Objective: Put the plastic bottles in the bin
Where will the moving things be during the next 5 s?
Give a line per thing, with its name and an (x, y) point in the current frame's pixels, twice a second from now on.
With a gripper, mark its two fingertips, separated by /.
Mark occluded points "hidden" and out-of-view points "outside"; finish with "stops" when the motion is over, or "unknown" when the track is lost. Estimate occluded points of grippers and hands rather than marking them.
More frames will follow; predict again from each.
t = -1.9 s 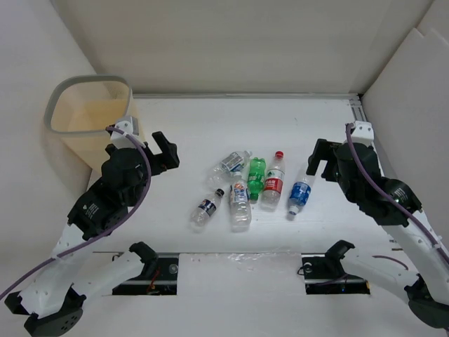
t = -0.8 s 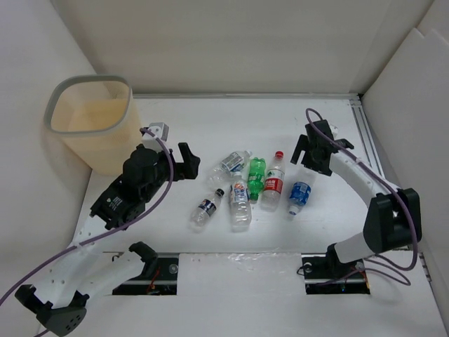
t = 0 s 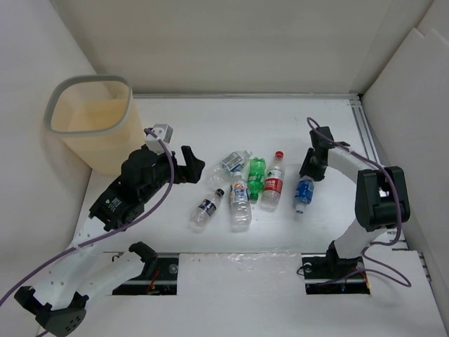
blue-label water bottle: (304, 189) (299, 141) (292, 135) (210, 85) (107, 53) (71, 89) hidden hidden hidden hidden hidden
red-label bottle with red cap: (274, 181) (274, 181) (274, 181) (274, 181) (274, 181) (274, 181) (274, 181) (276, 182) (289, 174) (292, 159) (295, 144)
robot's left gripper: (177, 159)/(204, 162) (248, 148)/(270, 158) (278, 137)/(297, 150) (274, 124)/(283, 128) (91, 43)/(104, 33) (60, 103)/(74, 86) (109, 53)/(135, 39) (191, 102)/(217, 102) (237, 129)/(261, 137) (276, 140)/(294, 156) (288, 145)/(302, 163)
robot's right gripper: (303, 177)/(310, 180) (290, 123)/(300, 125) (280, 117)/(284, 114) (283, 114)/(291, 111) (284, 120)/(298, 123) (276, 126)/(294, 129) (273, 153)/(294, 159) (270, 169)/(289, 175) (288, 161)/(296, 164) (300, 124)/(307, 125) (290, 126)/(294, 123)

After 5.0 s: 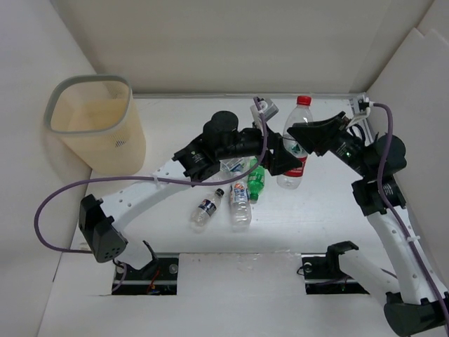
red-label bottle with red cap: (295, 144) (271, 122) (154, 59) (78, 102) (88, 128) hidden hidden hidden hidden hidden hidden
green soda bottle: (256, 178) (256, 178) (256, 178) (256, 178) (256, 178) (256, 178) (261, 180) (289, 157) (315, 144) (311, 145) (310, 144)
robot's left gripper: (288, 145)/(302, 163) (300, 153)/(304, 159) (142, 60)/(152, 55) (65, 104)/(80, 84) (107, 88)/(130, 72) (189, 102)/(213, 103) (199, 124)/(221, 127) (232, 131)/(253, 138) (280, 147)/(301, 161) (283, 149)/(299, 168) (294, 142)/(309, 162)
robot's right gripper: (290, 126)/(294, 123) (291, 125)/(298, 115) (285, 124)/(300, 122) (268, 133)/(286, 134) (256, 139)/(278, 142) (250, 160)/(271, 164) (253, 171)/(268, 174) (284, 144)/(299, 150) (309, 128)/(324, 132) (302, 128)/(313, 126) (302, 129)/(309, 123)

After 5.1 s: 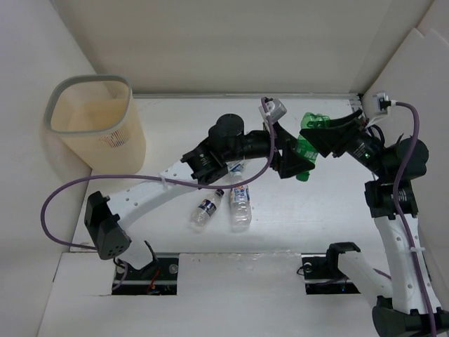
green soda bottle: (310, 144) (272, 110) (194, 87) (131, 99) (117, 116) hidden hidden (117, 117) stops
clear bottle with pale label: (229, 166) (229, 166) (229, 166) (229, 166) (229, 166) (229, 167) (236, 157) (264, 118) (286, 108) (236, 90) (112, 44)
robot's left gripper: (302, 144)/(315, 164) (302, 137)/(310, 146) (116, 60)/(131, 50) (72, 103)/(84, 85) (124, 78)/(149, 64) (160, 82)/(189, 76) (165, 88)/(193, 85) (212, 105)/(233, 109) (272, 119)/(291, 129) (286, 118)/(295, 123) (125, 53)/(139, 47)
robot's right gripper: (301, 129)/(307, 122) (298, 127)/(306, 118) (298, 123)/(312, 125) (284, 128)/(299, 131) (245, 149)/(266, 156) (225, 157)/(245, 166) (232, 150)/(240, 156) (262, 97)/(270, 102) (279, 104)/(281, 102) (293, 107)/(295, 101) (280, 131)/(293, 134)

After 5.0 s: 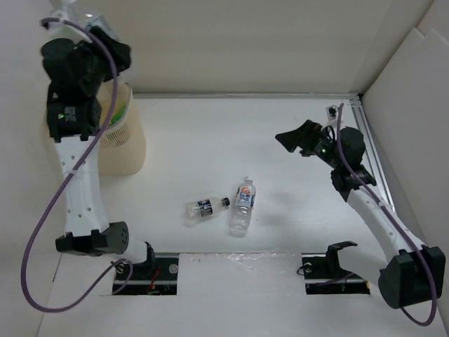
clear bottle with pale label: (100, 39) (77, 101) (97, 121) hidden (105, 114) (105, 114) (105, 114) (105, 114) (105, 114) (105, 114) hidden
clear bottle with orange and blue label: (243, 206) (243, 206) (242, 206) (245, 205) (259, 195) (299, 143) (304, 129) (254, 105) (89, 61) (100, 107) hidden
robot's left gripper: (112, 55)/(127, 47) (75, 112)/(94, 91) (125, 82)/(153, 70) (148, 108)/(175, 101) (177, 118)/(201, 116) (249, 136)/(270, 145) (295, 142)/(318, 155) (255, 109)/(269, 111) (80, 71)/(93, 60) (77, 96)/(97, 74) (130, 91)/(157, 82)
robot's right gripper: (277, 134)/(291, 137) (258, 160)/(278, 160) (244, 188)/(267, 190) (235, 192)/(256, 194) (252, 183)/(266, 187) (301, 117)/(315, 122) (301, 111)/(313, 113) (309, 115)/(328, 122) (292, 136)/(310, 142) (244, 157)/(266, 157) (220, 173)/(241, 183)

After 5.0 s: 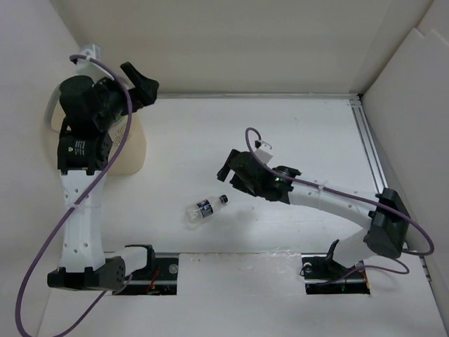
small Pepsi bottle with black cap: (206, 209) (204, 209) (209, 199) (257, 148) (278, 121) (270, 123) (210, 116) (113, 102) (109, 107) (112, 114) (113, 116)
robot's left gripper: (130, 91)/(157, 82) (160, 106)/(185, 105) (160, 108)/(186, 107) (217, 128)/(238, 133) (244, 128)/(263, 136) (257, 124)/(272, 137) (261, 121)/(269, 125) (98, 78)/(109, 68) (81, 103)/(101, 82) (91, 147)/(118, 131) (107, 173)/(135, 162)
robot's right gripper: (220, 173)/(241, 184) (207, 192)/(226, 205) (204, 203)/(205, 204) (262, 139)/(268, 142) (280, 113)/(286, 112) (275, 118)/(278, 114) (277, 116)/(289, 107) (286, 119)/(303, 116) (285, 115)/(308, 114) (318, 138)/(348, 137) (344, 150)/(376, 148)

